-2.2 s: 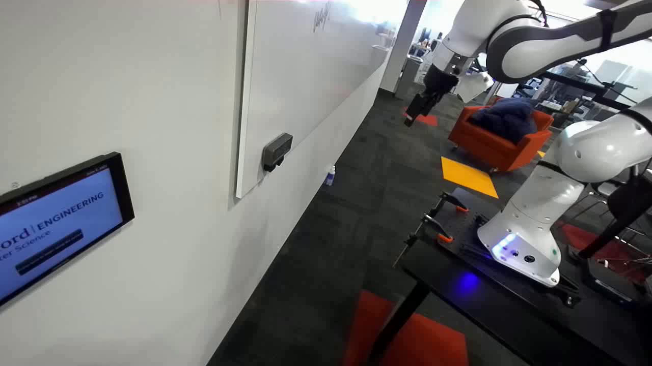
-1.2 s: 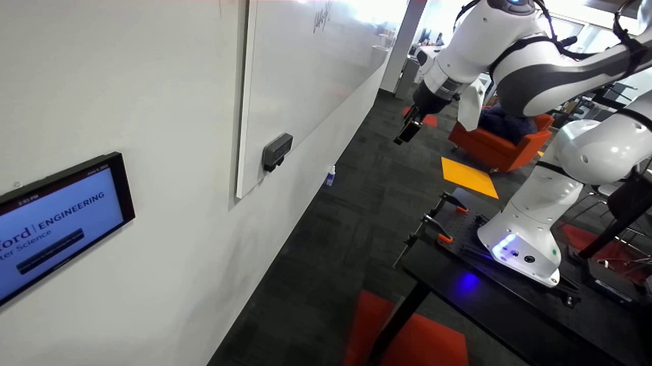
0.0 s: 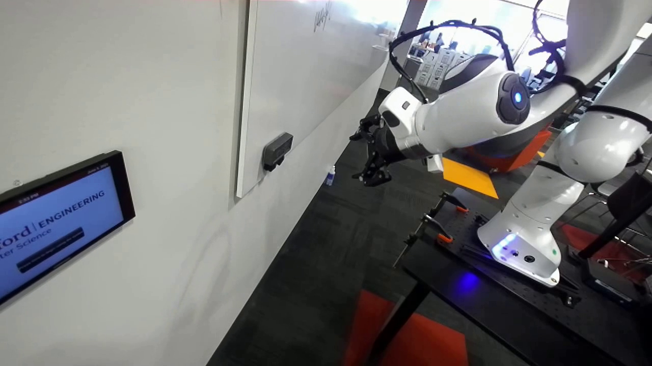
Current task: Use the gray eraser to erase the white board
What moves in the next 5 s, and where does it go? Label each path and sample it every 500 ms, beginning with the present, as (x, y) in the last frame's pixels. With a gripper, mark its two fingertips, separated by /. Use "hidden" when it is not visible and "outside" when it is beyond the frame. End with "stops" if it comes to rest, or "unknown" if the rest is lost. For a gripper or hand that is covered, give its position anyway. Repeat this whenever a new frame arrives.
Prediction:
gripper: (351, 141)/(354, 176) (323, 175)/(332, 206) (315, 180)/(324, 210) (297, 176)/(303, 209) (303, 163)/(300, 192) (303, 159)/(299, 187) (301, 149)/(297, 174) (298, 145)/(296, 169) (297, 143)/(296, 168) (295, 140)/(294, 165) (290, 135)/(290, 160)

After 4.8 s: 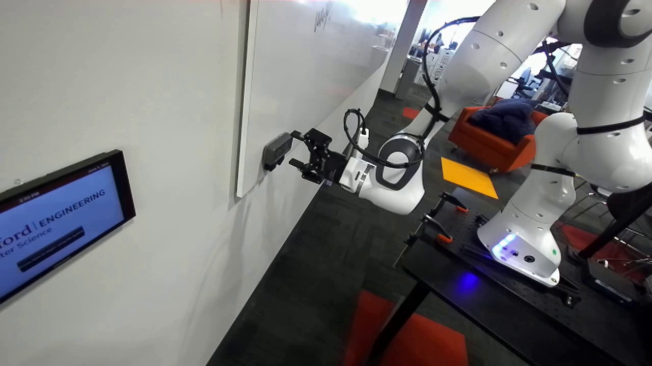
gray eraser: (277, 148) (277, 148) (277, 148) (277, 149) (277, 149) (277, 148) (280, 142) (285, 135) (302, 119) (315, 99) (329, 64)
gripper: (293, 136)/(292, 161) (286, 135)/(287, 161) (285, 134)/(287, 159) (284, 138)/(285, 163) (283, 137)/(282, 163) (282, 137)/(281, 157) (280, 140)/(279, 155) (288, 127)/(285, 142) (308, 108)/(305, 124) (308, 110)/(306, 127) (327, 70)/(323, 90)

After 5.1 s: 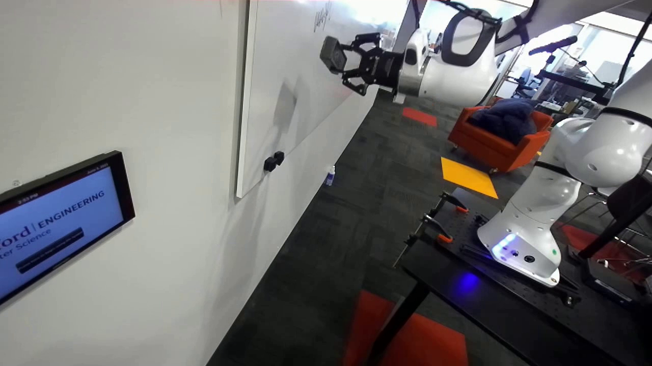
gray eraser: (333, 55) (349, 34) (345, 12) (332, 0) (322, 2) (321, 7) (320, 16) (324, 18) (330, 14) (330, 15) (321, 26)
gripper: (337, 50)/(332, 71) (354, 29)/(347, 51) (351, 2)/(343, 22) outside outside outside/(321, 11) (324, 5)/(319, 22) (330, 9)/(325, 24) (336, 5)/(330, 19) (336, 5)/(330, 19) (325, 17)/(321, 32)

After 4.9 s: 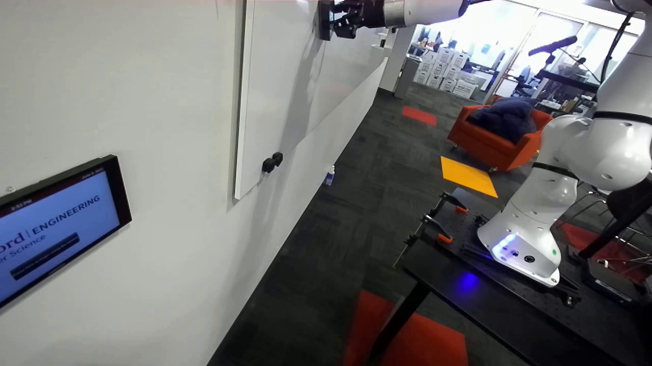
gray eraser: (325, 20) (309, 41) (322, 41) (337, 38) (347, 41) (329, 74) (311, 107) (297, 131) (288, 143) (281, 148) (277, 148)
gripper: (329, 12)/(324, 27) (311, 37)/(309, 55) (331, 24)/(325, 43) (355, 28)/(346, 48) (348, 37)/(341, 58) (316, 91)/(311, 113) (306, 115)/(301, 135) (302, 124)/(300, 143) (289, 139)/(289, 155) (283, 137)/(284, 153) (280, 139)/(280, 154)

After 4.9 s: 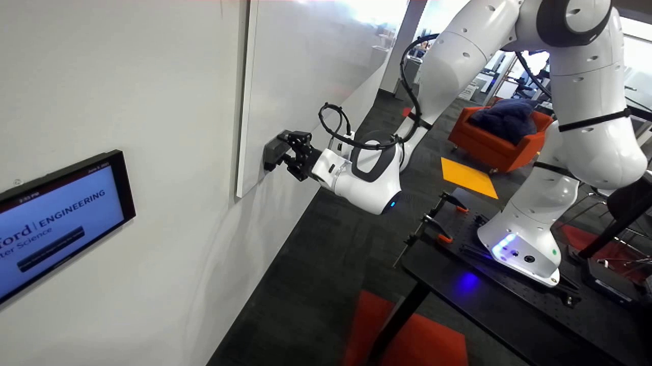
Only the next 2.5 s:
gripper: (280, 138)/(280, 154) (279, 135)/(279, 155) (279, 129)/(278, 156) (285, 133)/(285, 160) (297, 134)/(299, 162) (326, 126)/(327, 156)

